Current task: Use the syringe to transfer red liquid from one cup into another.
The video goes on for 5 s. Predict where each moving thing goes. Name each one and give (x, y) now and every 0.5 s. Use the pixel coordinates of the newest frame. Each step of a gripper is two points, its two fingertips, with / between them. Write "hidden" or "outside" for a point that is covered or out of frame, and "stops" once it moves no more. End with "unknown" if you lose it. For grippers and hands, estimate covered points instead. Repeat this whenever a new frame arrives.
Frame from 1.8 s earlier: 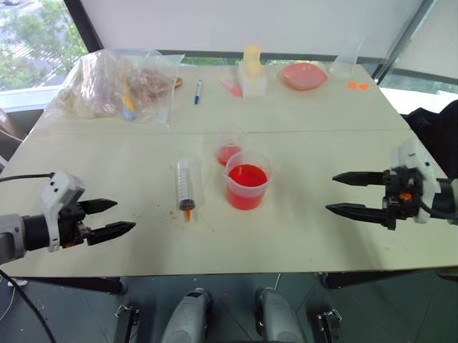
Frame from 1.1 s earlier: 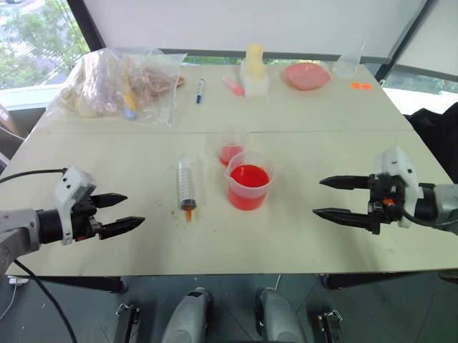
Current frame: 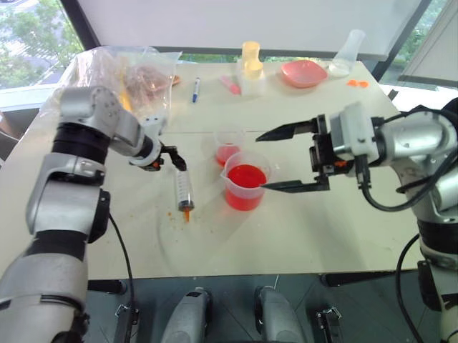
clear syringe with orange tip: (185, 186) (202, 140) (219, 94) (245, 88) (267, 129) (265, 142) (262, 146) (258, 150) (259, 144) (262, 136) (254, 113)
left gripper: (186, 170)/(177, 166) (208, 126)/(196, 120) (231, 83)/(215, 75) (259, 82)/(242, 71) (282, 129)/(267, 114) (281, 142)/(267, 127) (276, 146)/(262, 130) (272, 151)/(258, 134) (271, 148)/(257, 133) (273, 142)/(258, 128) (267, 119)/(250, 106)
right gripper: (260, 186)/(255, 140) (281, 152)/(290, 110) (302, 118)/(324, 81) (313, 89)/(343, 53) (299, 84)/(329, 46) (279, 103)/(303, 67) (278, 108)/(290, 87) (276, 114)/(276, 106) (278, 106)/(278, 98) (286, 97)/(297, 80) (295, 94)/(314, 72)

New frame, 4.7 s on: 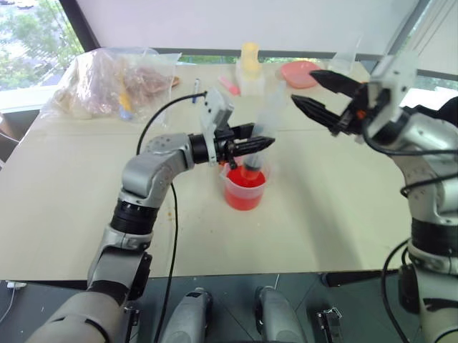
clear syringe with orange tip: (263, 133) (249, 100) (235, 66) (238, 84) (238, 95) (237, 97) (235, 98) (233, 99) (229, 92) (220, 103) (194, 144)
left gripper: (275, 140)/(259, 126) (262, 105)/(245, 93) (248, 69)/(230, 60) (249, 89)/(233, 76) (250, 100)/(235, 87) (248, 105)/(233, 91) (246, 105)/(232, 91) (244, 101)/(229, 87) (239, 94)/(225, 79) (229, 101)/(215, 88) (201, 135)/(189, 127)
right gripper: (291, 96)/(309, 72) (298, 93)/(317, 71) (306, 89)/(326, 71) (264, 57)/(282, 34) (251, 57)/(266, 33) (250, 59)/(248, 48) (247, 59)/(245, 49) (240, 63)/(240, 54) (226, 75)/(239, 52) (230, 101)/(248, 71) (232, 163)/(240, 129)

